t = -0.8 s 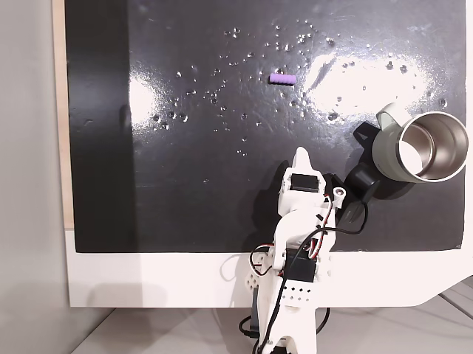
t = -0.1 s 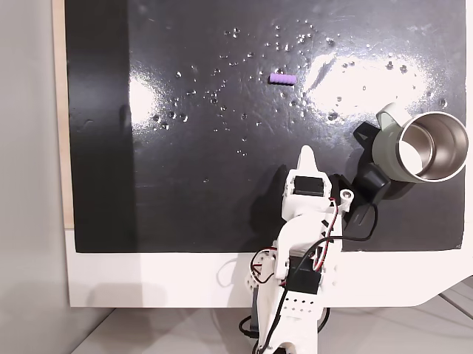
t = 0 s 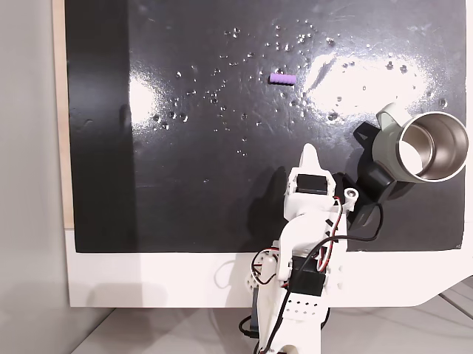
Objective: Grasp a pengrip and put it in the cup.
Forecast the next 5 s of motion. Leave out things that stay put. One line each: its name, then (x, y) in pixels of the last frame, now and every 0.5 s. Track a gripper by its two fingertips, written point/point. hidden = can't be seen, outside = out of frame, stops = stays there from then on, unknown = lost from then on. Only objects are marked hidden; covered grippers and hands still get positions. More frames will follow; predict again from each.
purple pen grip: (282, 79) (282, 79) (282, 79) (282, 79) (282, 79) (282, 79) (282, 79) hidden hidden (364, 148) hidden
gripper: (311, 150)/(311, 150) (332, 110)/(332, 110) (358, 91)/(358, 91) (347, 91)/(347, 84) (305, 92)/(302, 70) (293, 101)/(287, 72) (286, 98)/(282, 80) (285, 95)/(285, 94) (290, 101)/(290, 100) (349, 135)/(349, 134) (413, 178)/(413, 178)

